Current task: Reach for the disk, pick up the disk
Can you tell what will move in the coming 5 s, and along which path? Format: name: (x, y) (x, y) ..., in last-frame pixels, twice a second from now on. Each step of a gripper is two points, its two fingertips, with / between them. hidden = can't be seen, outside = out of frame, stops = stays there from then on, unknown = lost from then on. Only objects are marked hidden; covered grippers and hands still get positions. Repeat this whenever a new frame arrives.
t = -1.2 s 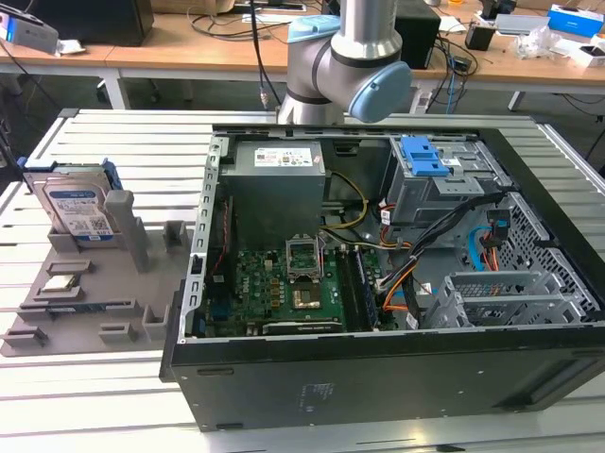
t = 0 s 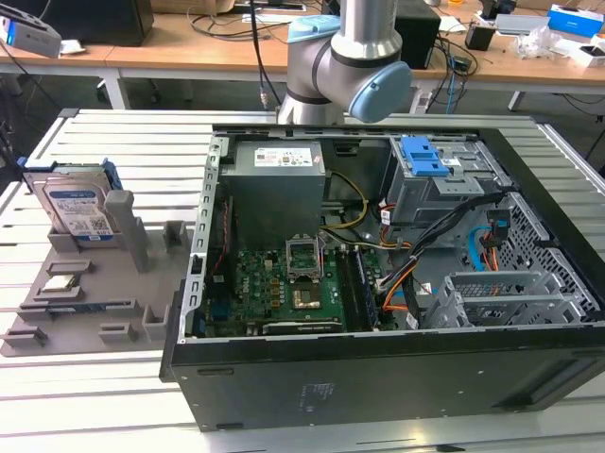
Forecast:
black two-finger gripper: (21, 179)/(25, 176) (21, 179)/(25, 176) (19, 181)/(25, 174) (15, 185)/(26, 170) (10, 189)/(26, 167) (13, 182)/(30, 159) (19, 173)/(35, 151) (24, 164)/(40, 143) (28, 158)/(43, 137) stops

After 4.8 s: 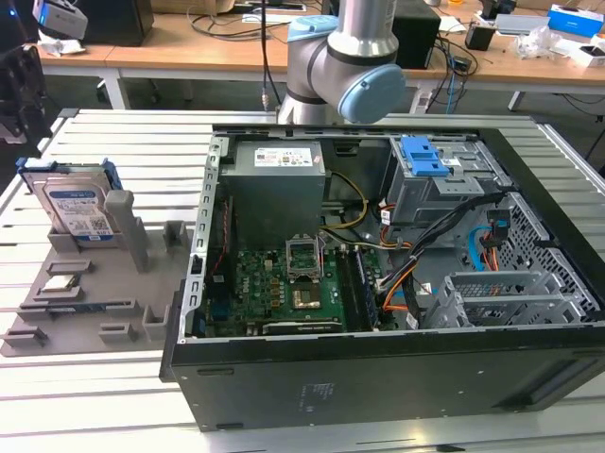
black two-finger gripper: (32, 157)/(47, 136) (34, 161)/(49, 140) (36, 167)/(51, 147) (38, 176)/(53, 155) (43, 182)/(58, 161) (49, 189)/(63, 168) (55, 196)/(68, 176) (59, 202)/(72, 182) (60, 201)/(71, 184) (61, 200)/(68, 189) (61, 200)/(68, 189)

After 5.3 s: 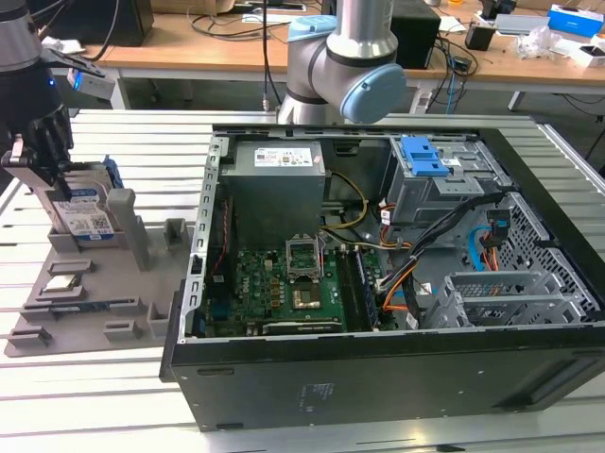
hard disk in blue caddy: (79, 202) (79, 200) (79, 199) (78, 197) (78, 196) (76, 190) (73, 184) (71, 178) (70, 174) (68, 169) (67, 162)
black two-finger gripper: (61, 200)/(68, 189) (60, 199)/(67, 187) (59, 197)/(66, 186) (58, 195)/(65, 184) (57, 194)/(64, 182) (54, 188)/(62, 176) (51, 181)/(59, 170) (49, 174)/(56, 163) (46, 169)/(54, 158) (44, 162)/(51, 151) (41, 155)/(49, 144)

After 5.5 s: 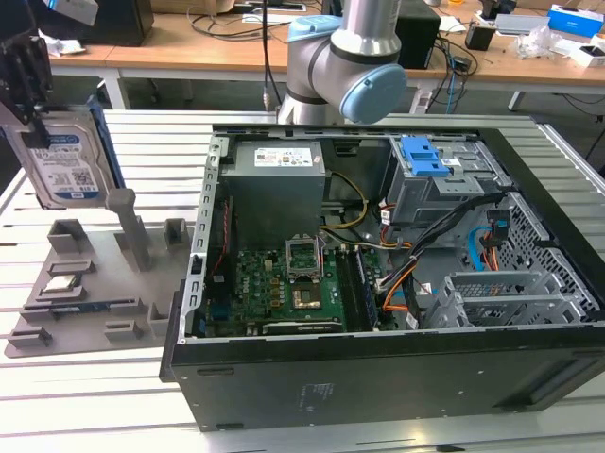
hard disk in blue caddy: (65, 156) (63, 150) (61, 142) (59, 133) (56, 127) (54, 121) (52, 112) (49, 102) (45, 91) (41, 80) (37, 69)
black two-finger gripper: (38, 147)/(46, 136) (35, 140)/(43, 129) (32, 132)/(40, 121) (28, 123)/(37, 111) (26, 117)/(35, 105) (24, 110)/(33, 99) (20, 100)/(30, 89) (16, 89)/(26, 78) (11, 77)/(21, 66) (7, 65)/(16, 55) (2, 53)/(11, 43)

